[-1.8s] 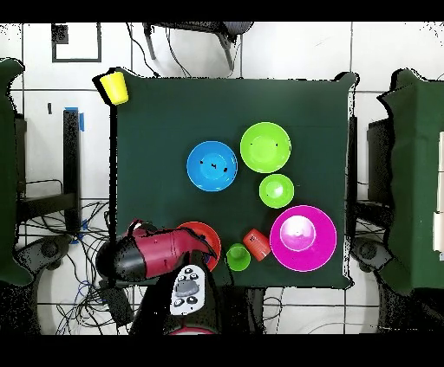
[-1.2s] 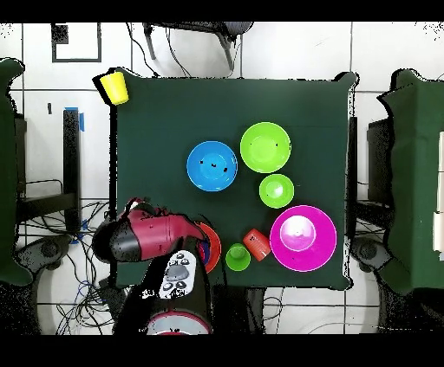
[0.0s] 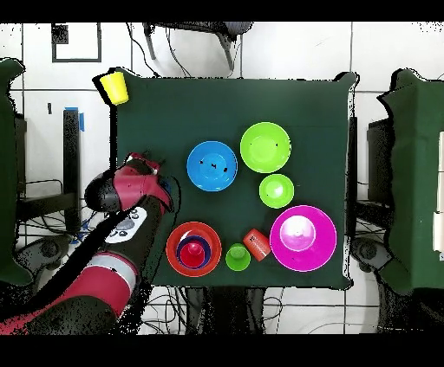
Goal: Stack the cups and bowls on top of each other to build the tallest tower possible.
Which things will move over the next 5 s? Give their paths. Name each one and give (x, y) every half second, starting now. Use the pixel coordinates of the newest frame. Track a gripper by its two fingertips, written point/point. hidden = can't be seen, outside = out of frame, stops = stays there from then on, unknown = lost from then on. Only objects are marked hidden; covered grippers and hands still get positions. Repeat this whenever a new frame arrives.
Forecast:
gripper: (150, 152)/(161, 158) (149, 150)/(160, 156) (148, 144)/(159, 151) (158, 122)/(170, 132) (170, 117)/(182, 127) (178, 135)/(190, 143) (184, 143)/(196, 151) (188, 146)/(199, 153) (186, 148)/(197, 155) (188, 151)/(199, 157) (192, 159)/(203, 165)

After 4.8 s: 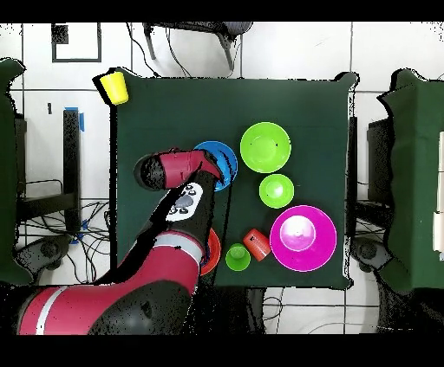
blue bowl: (212, 166) (213, 167) (215, 165) (215, 163) (206, 164) (196, 167) (187, 173) (174, 185) (156, 204) (145, 216) (144, 219)
gripper: (191, 156)/(202, 162) (193, 160)/(200, 164) (198, 157)/(199, 157) (197, 154)/(198, 155) (191, 150)/(191, 150) (182, 156)/(182, 156) (174, 155)/(174, 155) (163, 161)/(163, 161) (145, 178)/(145, 178) (136, 193)/(136, 193) (141, 195)/(141, 195)

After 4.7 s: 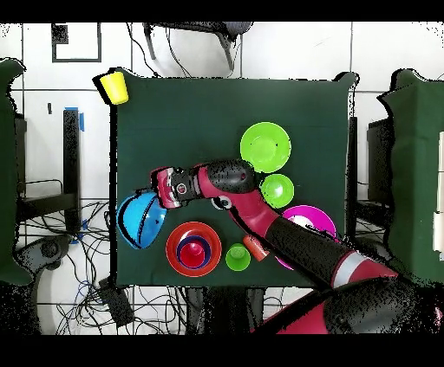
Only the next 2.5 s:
blue bowl: (143, 219) (142, 217) (130, 205) (110, 196) (97, 206) (97, 211)
gripper: (137, 194)/(137, 194) (143, 194)/(143, 194) (133, 182)/(133, 182) (116, 166)/(116, 166) (92, 182)/(92, 182) (97, 177)/(97, 177)

